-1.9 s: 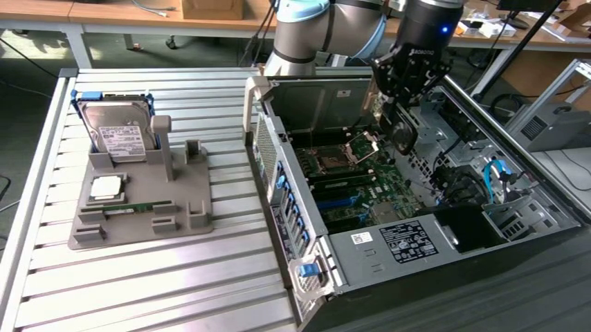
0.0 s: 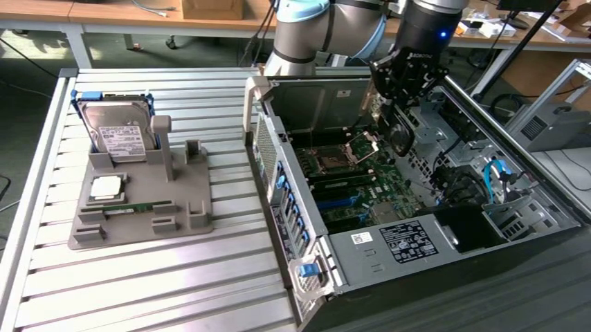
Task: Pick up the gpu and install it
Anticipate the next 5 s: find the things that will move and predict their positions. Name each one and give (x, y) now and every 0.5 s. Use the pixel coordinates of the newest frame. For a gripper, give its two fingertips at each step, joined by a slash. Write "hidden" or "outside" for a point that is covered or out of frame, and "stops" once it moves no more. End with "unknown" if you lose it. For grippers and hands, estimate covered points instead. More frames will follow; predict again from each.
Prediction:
gripper: (396, 114)/(387, 114) (393, 111)/(384, 111) (391, 110)/(383, 110) (391, 111)/(382, 112) (389, 116)/(381, 117) (389, 119)/(381, 120) (389, 121)/(381, 122) stops

